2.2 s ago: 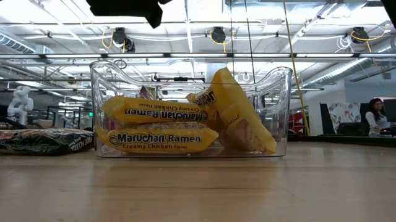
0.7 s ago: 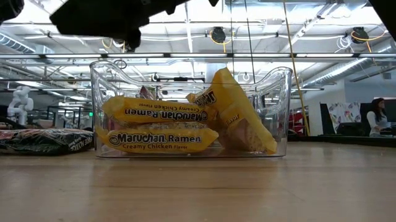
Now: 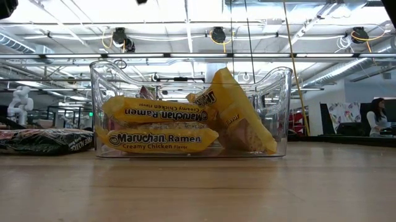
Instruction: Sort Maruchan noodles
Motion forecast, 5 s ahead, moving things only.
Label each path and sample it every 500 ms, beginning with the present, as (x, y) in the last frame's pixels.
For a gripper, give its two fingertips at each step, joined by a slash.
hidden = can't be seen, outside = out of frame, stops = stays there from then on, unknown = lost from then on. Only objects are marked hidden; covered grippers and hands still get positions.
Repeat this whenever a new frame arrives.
yellow Maruchan ramen packet: hidden hidden hidden hidden hidden (7, 126) (7, 127) (7, 126) (5, 122) (4, 113) (5, 95)

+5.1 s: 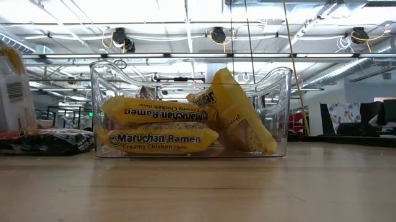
yellow Maruchan ramen packet: (5, 90) (28, 62) (77, 26) (128, 16) (178, 9) (213, 9) (230, 18) (237, 32) (244, 46) (242, 48) (246, 70)
robot's left gripper: outside (18, 9)/(18, 9) outside outside outside outside outside outside (241, 3)/(241, 3) (236, 7)/(236, 7) (240, 20)/(240, 20)

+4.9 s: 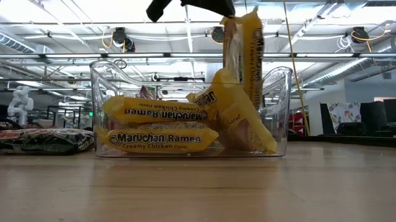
yellow Maruchan ramen packet: (243, 63) (254, 88) (255, 83) (256, 79) (255, 81) (251, 91) (247, 101) stops
robot's left gripper: (234, 13)/(234, 13) (247, 29)/(247, 29) (253, 40)/(256, 38) (252, 14)/(255, 12) (247, 14)/(249, 12) outside outside outside outside outside outside

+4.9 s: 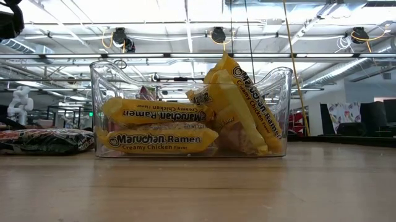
robot's left gripper: outside outside outside outside outside (41, 1)/outside outside outside outside outside outside

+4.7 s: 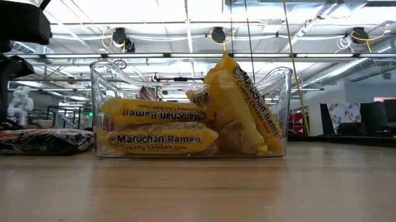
black rice noodle packet: (43, 141) (43, 141) (43, 141) (44, 141) (45, 141) (45, 141) (46, 141) (49, 141) (52, 141) (55, 141) (59, 141)
robot's left gripper: outside outside outside outside outside outside outside outside (1, 139)/outside (5, 134)/outside (6, 140)/outside

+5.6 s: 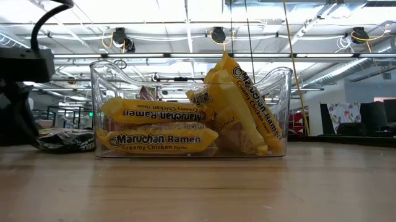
robot's left gripper: (33, 136)/(29, 142) (38, 147)/(35, 152) (38, 145)/(33, 151) (34, 134)/(27, 141) (47, 112)/(41, 119) (41, 122)/(35, 130) (34, 128)/(27, 136) (27, 134)/(18, 143) (13, 145)/(2, 153) (11, 139)/(6, 142) (0, 148)/(8, 143)

